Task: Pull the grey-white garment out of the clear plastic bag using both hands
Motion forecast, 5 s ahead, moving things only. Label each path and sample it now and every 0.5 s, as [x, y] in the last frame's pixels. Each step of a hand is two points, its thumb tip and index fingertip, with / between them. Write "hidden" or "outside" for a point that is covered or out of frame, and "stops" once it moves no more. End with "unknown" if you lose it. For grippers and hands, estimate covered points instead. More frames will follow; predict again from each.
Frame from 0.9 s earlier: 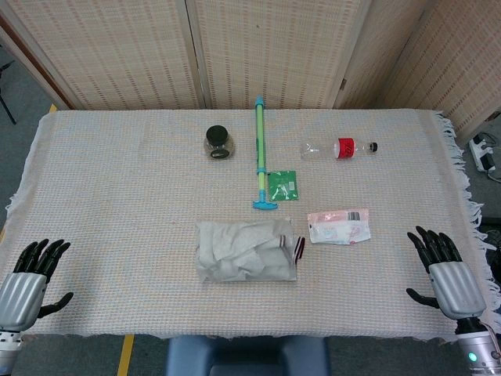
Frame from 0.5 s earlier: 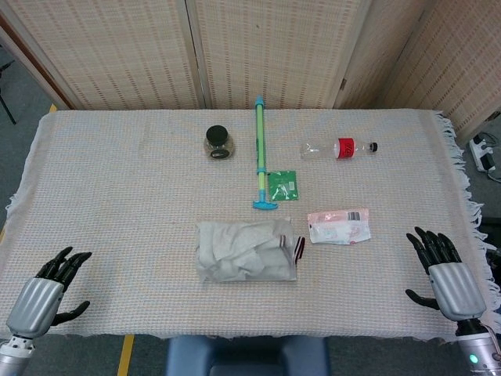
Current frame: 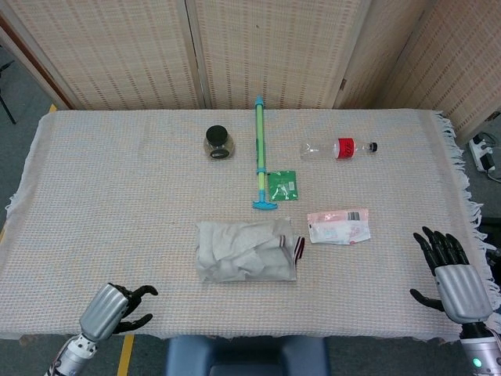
clear plastic bag: [246, 251] [246, 251] [246, 251] [246, 251] [246, 251] [247, 251] [245, 251] [243, 251] [241, 250] [240, 249] [228, 245]
grey-white garment with striped trim: [247, 251] [247, 251] [247, 251] [247, 251] [248, 251] [249, 251] [247, 251] [245, 251] [243, 250] [241, 249] [236, 246]
left robot hand: [152, 316]/[157, 294] [179, 288]/[186, 261] [195, 284]/[199, 265] [202, 281]/[204, 269] [202, 280]/[203, 273] [203, 283]/[204, 276] [199, 281]/[200, 275] [196, 277]/[197, 271] [193, 274]/[195, 268] [192, 273]/[193, 266] [177, 262]/[178, 255]
right robot hand: [410, 291]/[414, 233] [410, 287]/[413, 231] [409, 288]/[410, 232] [408, 290]/[409, 233] [401, 291]/[398, 236] [371, 281]/[363, 243] [330, 258]/[326, 238] [312, 255]/[308, 237] [299, 251]/[295, 237] [290, 247]/[287, 237] [302, 240]/[298, 234]

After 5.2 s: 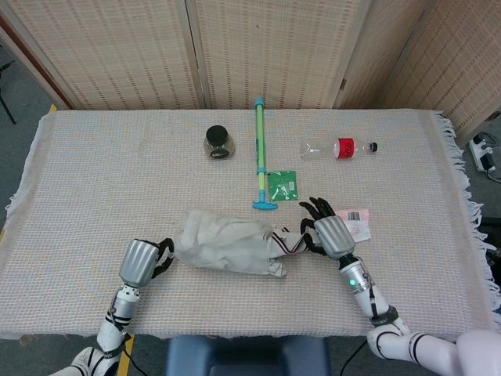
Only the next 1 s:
clear plastic bag: [224, 244] [164, 232] [154, 229]
grey-white garment with striped trim: [233, 244] [276, 241] [295, 240]
left robot hand: [171, 258]/[172, 251] [109, 238]/[108, 232] [102, 244]/[100, 238]
right robot hand: [306, 237]/[302, 233] [357, 219]/[353, 214] [379, 220]/[374, 213]

